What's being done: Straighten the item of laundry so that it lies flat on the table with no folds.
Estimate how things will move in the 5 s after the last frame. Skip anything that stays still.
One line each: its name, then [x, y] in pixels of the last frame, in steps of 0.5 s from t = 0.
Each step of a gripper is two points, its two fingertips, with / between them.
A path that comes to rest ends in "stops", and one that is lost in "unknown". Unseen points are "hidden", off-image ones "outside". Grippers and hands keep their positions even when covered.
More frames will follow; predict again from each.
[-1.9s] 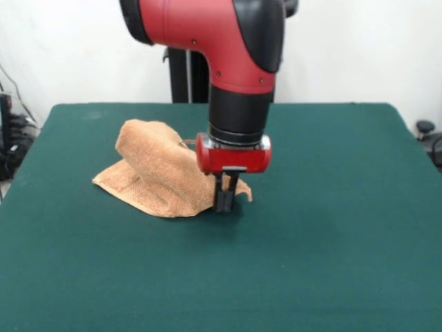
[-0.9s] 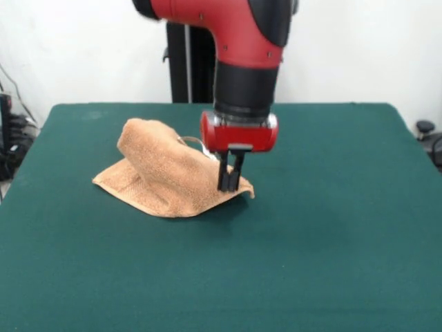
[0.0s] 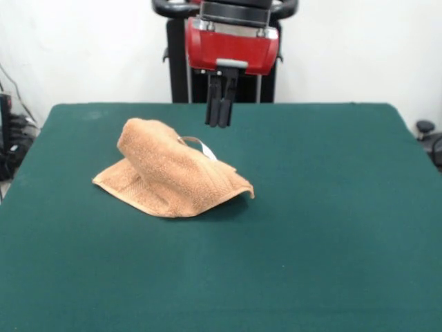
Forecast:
orange towel: [168, 174] [168, 174] [168, 174] [168, 174] [168, 175] [169, 176] [171, 178] [173, 180] [178, 185] [191, 200] [200, 207]
gripper: [221, 126]/[221, 126] [207, 114]/[207, 114] [207, 132]/[207, 132] [210, 151]/[210, 151] [211, 166]/[211, 166] [209, 188]/[209, 188] [208, 213]/[208, 213] [208, 213]/[208, 213] [216, 220]/[216, 220] [241, 242]/[241, 242] [250, 251]/[250, 251]

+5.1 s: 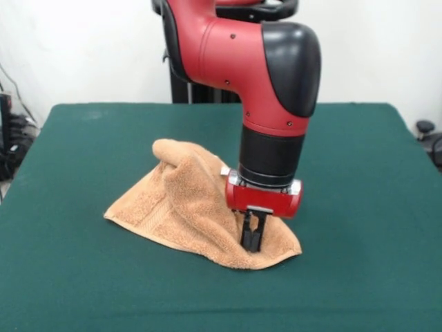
orange towel: [201, 207] [212, 213] [227, 218] stops
gripper: [251, 251]/[251, 251] [268, 257]/[268, 257] [291, 261]/[291, 261] [287, 248]/[287, 248] [276, 194]/[276, 194] [232, 163]/[232, 163] [149, 161]/[149, 161] [138, 164]/[138, 164] [149, 170]/[149, 170] [158, 176]/[158, 176] [170, 198]/[170, 198]

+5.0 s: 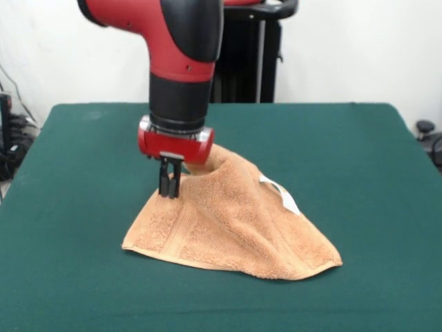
orange towel: [228, 219] [226, 221] [223, 222] [209, 225] [180, 227] [163, 228] stops
gripper: [170, 198]/[170, 198] [170, 217]/[170, 217] [168, 220]/[168, 220] [156, 225]/[156, 225] [113, 230]/[113, 230] [57, 227]/[57, 227] [63, 230]/[63, 230] [74, 211]/[74, 211] [60, 173]/[60, 173] [73, 168]/[73, 168] [109, 171]/[109, 171]

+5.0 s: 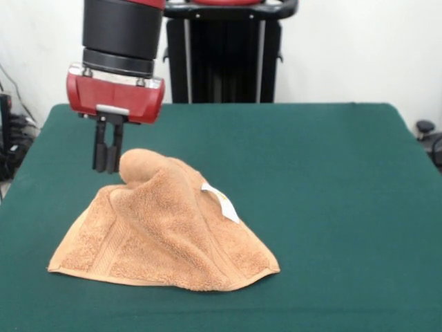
orange towel: [163, 228] [163, 228] [163, 228] [163, 228] [164, 228] [164, 229] [161, 229] [113, 220] [93, 213] stops
gripper: [109, 171]/[109, 171] [123, 169]/[123, 169] [129, 181]/[129, 181] [143, 205]/[143, 205] [185, 220]/[185, 220] [191, 230]/[191, 230] [177, 232]/[177, 232] [119, 216]/[119, 216] [85, 206]/[85, 206] [126, 207]/[126, 207] [149, 181]/[149, 181]

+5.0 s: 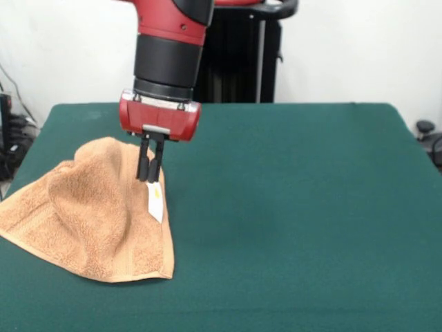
gripper: [149, 181]/[149, 181] [139, 177]/[139, 177] [150, 187]/[150, 187] [156, 188]/[156, 188] [141, 163]/[141, 163] [114, 134]/[114, 134] [124, 138]/[124, 138] [137, 145]/[137, 145] [134, 136]/[134, 136] [114, 118]/[114, 118] [117, 119]/[117, 119]

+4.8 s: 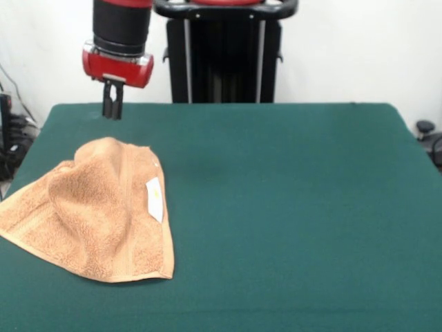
orange towel: [93, 213] [93, 213] [93, 213] [93, 213] [94, 213] [95, 213] [95, 213] [96, 214] [99, 219] [111, 226] [120, 227]
gripper: [113, 117]/[113, 117] [120, 121]/[120, 121] [124, 125]/[124, 125] [125, 132]/[125, 132] [134, 152]/[134, 152] [141, 166]/[141, 166] [142, 166]/[142, 166] [143, 167]/[143, 167] [148, 170]/[148, 170] [187, 181]/[187, 181] [237, 181]/[237, 181]

